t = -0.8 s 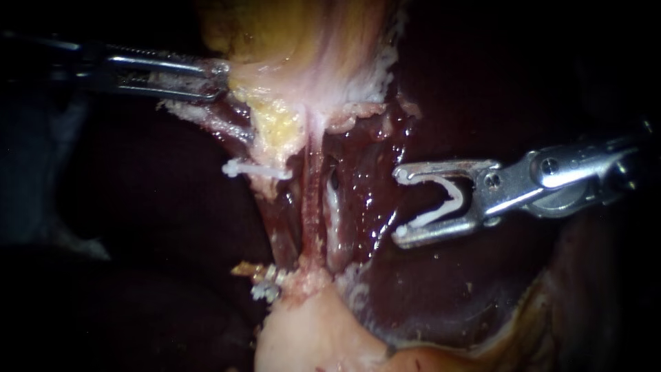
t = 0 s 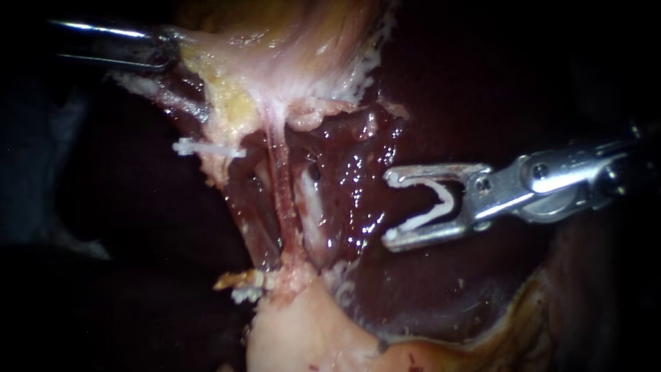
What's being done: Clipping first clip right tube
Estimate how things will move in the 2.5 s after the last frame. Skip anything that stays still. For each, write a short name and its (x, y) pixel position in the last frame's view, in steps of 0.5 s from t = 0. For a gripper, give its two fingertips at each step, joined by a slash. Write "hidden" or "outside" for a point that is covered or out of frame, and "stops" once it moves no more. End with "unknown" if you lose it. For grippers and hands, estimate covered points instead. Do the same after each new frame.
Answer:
white surgical clip: (422, 204) (369, 221) (322, 237) (298, 254) (282, 276) (274, 296)
thin red tube: (283, 192) (283, 192) (284, 192) (283, 193) (278, 202) (272, 213)
right gripper: (385, 177)/(383, 243) (337, 196)/(331, 255) (301, 213)/(285, 271) (271, 232)/(262, 288) (247, 258)/(246, 312) (237, 277)/(239, 335)

